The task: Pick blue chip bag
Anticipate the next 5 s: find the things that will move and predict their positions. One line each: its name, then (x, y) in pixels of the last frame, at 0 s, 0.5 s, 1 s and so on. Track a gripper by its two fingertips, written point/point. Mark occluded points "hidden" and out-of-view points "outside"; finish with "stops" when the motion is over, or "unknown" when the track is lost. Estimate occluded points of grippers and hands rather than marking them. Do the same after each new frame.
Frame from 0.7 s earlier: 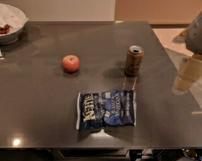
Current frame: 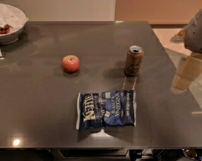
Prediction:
blue chip bag: (106, 110) (106, 110) (106, 110) (106, 110) (106, 110) (105, 110) (105, 111) (103, 109) (102, 109) (104, 106) (107, 97)
robot gripper: (177, 92)/(172, 40) (164, 98)/(156, 48) (151, 104)/(141, 56) (142, 114)/(128, 65) (134, 121)/(118, 72) (127, 126)/(112, 78) (121, 129)/(107, 82) (116, 126)/(107, 90) (112, 120)/(108, 97) (112, 110)/(111, 101) (115, 100)/(114, 93)

